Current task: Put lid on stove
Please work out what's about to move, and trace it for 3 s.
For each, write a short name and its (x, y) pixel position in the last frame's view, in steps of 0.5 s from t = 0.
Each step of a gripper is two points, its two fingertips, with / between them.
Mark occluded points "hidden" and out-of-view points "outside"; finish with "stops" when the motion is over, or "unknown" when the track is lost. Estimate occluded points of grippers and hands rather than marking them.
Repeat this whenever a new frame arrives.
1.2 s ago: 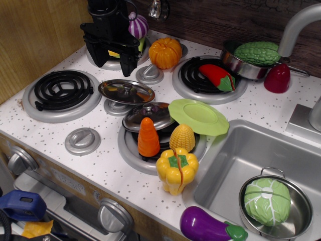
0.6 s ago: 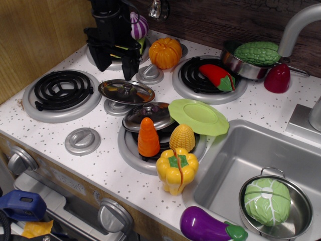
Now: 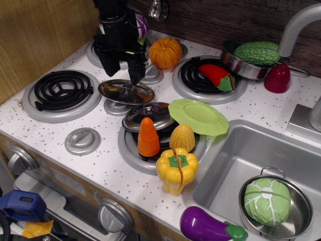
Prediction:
shiny metal lid: (127, 92) (127, 92) (126, 92) (122, 88) (104, 77) (77, 79) (64, 87)
black robot gripper: (111, 76)/(135, 84) (111, 83)/(135, 90) (116, 86)/(133, 92) (119, 84)/(127, 87) (100, 72)/(109, 76) (73, 72)/(83, 78) (52, 75)/(69, 82)

